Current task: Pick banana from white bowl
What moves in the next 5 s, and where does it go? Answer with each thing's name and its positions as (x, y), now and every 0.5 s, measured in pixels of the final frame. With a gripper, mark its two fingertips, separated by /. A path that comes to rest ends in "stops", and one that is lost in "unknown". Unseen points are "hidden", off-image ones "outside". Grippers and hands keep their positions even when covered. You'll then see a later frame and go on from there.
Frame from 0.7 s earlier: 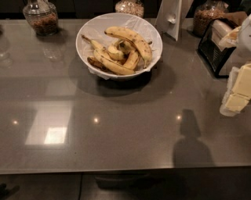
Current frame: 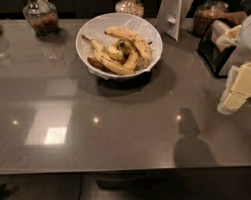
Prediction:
robot gripper: (224, 110)/(218, 41) (202, 94)/(200, 32) (181, 79)/(183, 22) (170, 66)/(172, 12) (164, 61)/(168, 9) (159, 55)/(165, 10) (153, 52)/(159, 16) (147, 52)/(152, 24) (140, 51)/(145, 31) (135, 49)/(139, 31) (132, 47)/(137, 32)

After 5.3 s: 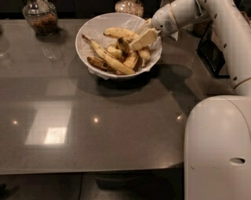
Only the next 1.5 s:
spotted yellow banana: (132, 40) (135, 37) (139, 34) (141, 32)
robot gripper: (131, 47)/(136, 32) (134, 42)/(139, 28) (137, 36)/(141, 24) (139, 33)/(143, 21)

